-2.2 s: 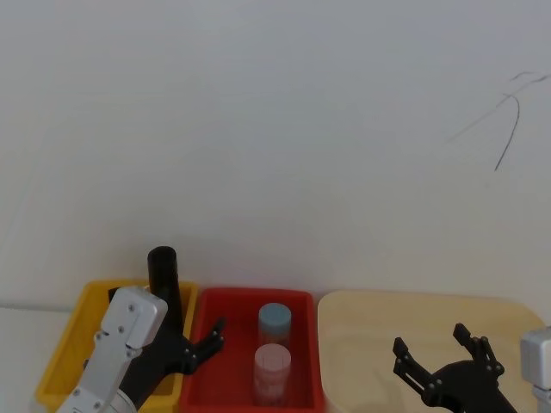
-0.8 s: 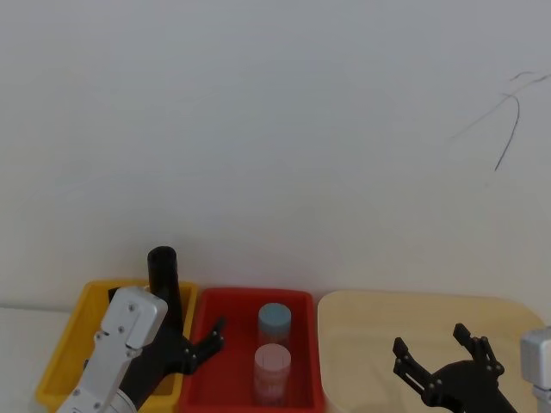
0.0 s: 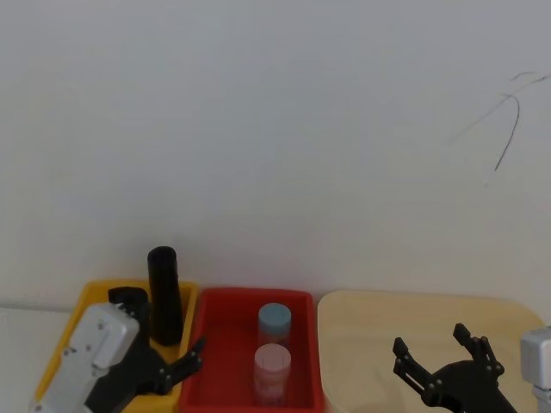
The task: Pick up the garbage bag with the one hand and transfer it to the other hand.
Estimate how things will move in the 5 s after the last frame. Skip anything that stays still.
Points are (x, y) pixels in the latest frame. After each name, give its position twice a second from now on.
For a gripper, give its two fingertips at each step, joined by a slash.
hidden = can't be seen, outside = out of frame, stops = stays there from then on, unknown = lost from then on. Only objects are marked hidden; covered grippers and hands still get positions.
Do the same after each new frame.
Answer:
robot's left gripper: (151, 306)/(201, 341) (104, 320)/(153, 357) (71, 322)/(121, 355) (56, 325)/(105, 353) (79, 332)/(124, 363) (91, 326)/(135, 357) (106, 319)/(150, 350) (101, 316)/(146, 346) (95, 311)/(140, 340) (98, 302)/(144, 330) (97, 299)/(144, 325)

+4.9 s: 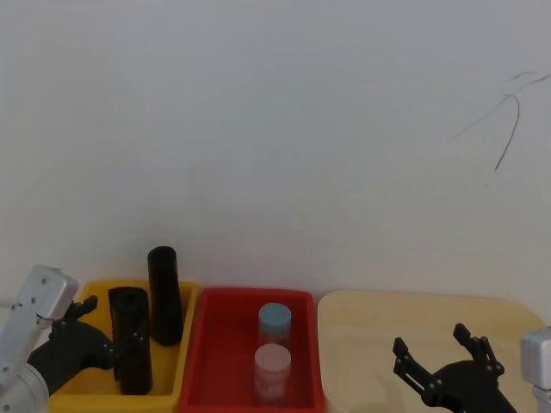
black garbage bag roll: (132, 341) (132, 341) (132, 341) (132, 341) (132, 341) (134, 334) (138, 322) (142, 310) (159, 265) (191, 243) (230, 277)
robot's left gripper: (97, 300)/(144, 326) (100, 297)/(147, 322) (99, 298)/(146, 322) (107, 301)/(153, 325) (118, 303)/(163, 327) (130, 308)/(159, 324) (135, 310)/(156, 322) (142, 282)/(163, 295) (155, 218)/(177, 233) (195, 203)/(215, 221) (236, 238)/(253, 258)

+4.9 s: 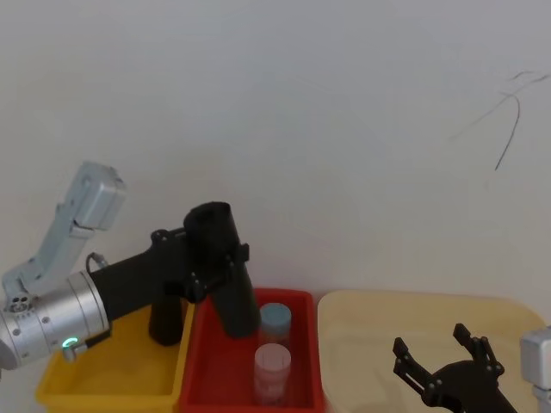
black garbage bag roll: (224, 270) (252, 302) (274, 321) (281, 328) stops
robot's left gripper: (229, 231)/(246, 250) (264, 263)/(279, 284) (287, 281)/(300, 303) (294, 287)/(307, 310) stops
robot's right gripper: (396, 341)/(454, 326) (396, 341)/(454, 326) (396, 342)/(454, 326) (389, 363)/(442, 340) (374, 391)/(420, 359) (331, 397)/(371, 358) (301, 402)/(338, 360) (289, 403)/(324, 361) (284, 395)/(318, 354) (269, 396)/(302, 353) (256, 387)/(289, 344)

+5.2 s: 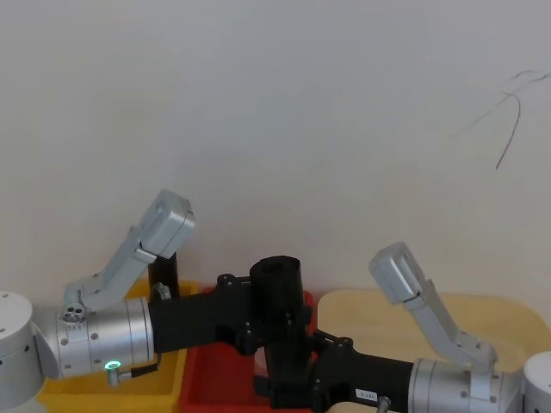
black garbage bag roll: (284, 331) (282, 332) (281, 333) (280, 333) (285, 326) (300, 315) (332, 306) (359, 305) (382, 303) (400, 311) (370, 352)
robot's left gripper: (296, 289)/(309, 312) (296, 289)/(309, 312) (297, 289)/(309, 312) (295, 286)/(311, 315) (289, 277)/(316, 326) (280, 275)/(307, 323) (254, 266)/(283, 310) (228, 255)/(260, 295) (198, 241)/(237, 275) (168, 238)/(214, 265) (155, 239)/(204, 263)
robot's right gripper: (253, 382)/(286, 340) (241, 384)/(273, 341) (242, 377)/(263, 350) (243, 374)/(260, 353) (246, 369)/(262, 348) (263, 354)/(281, 334) (295, 339)/(315, 323) (325, 336)/(346, 323) (353, 329)/(377, 320) (378, 318)/(403, 312) (378, 318)/(423, 310)

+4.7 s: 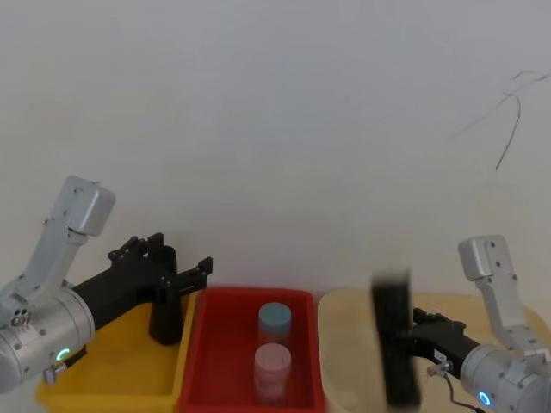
black garbage bag roll: (396, 341) (353, 360) stops
robot's left gripper: (162, 238)/(209, 264) (153, 239)/(202, 263) stops
robot's right gripper: (380, 317)/(411, 311) (377, 319)/(427, 310) (379, 318)/(429, 311) (354, 320)/(402, 307) (298, 332)/(343, 309) (269, 346)/(311, 318) (259, 352)/(300, 323) (249, 365)/(288, 334) (247, 372)/(285, 342) (247, 378)/(283, 348) (253, 374)/(277, 355)

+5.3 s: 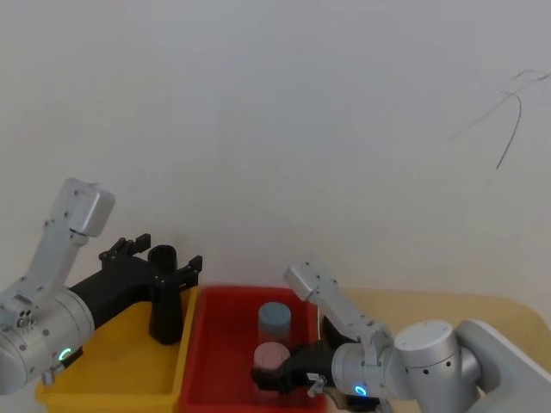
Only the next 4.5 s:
small jar with pink lid: (270, 373) (281, 349) (325, 299) (384, 288) (425, 329) (431, 372) (428, 373) (424, 374) stops
robot's right gripper: (253, 373)/(277, 354) (263, 344)/(289, 326) (307, 291)/(335, 277) (367, 282)/(398, 271) (406, 317)/(437, 309) (411, 341)/(450, 332) (409, 344)/(457, 334) (409, 320)/(458, 309) (382, 295)/(433, 283) (351, 288)/(403, 273)

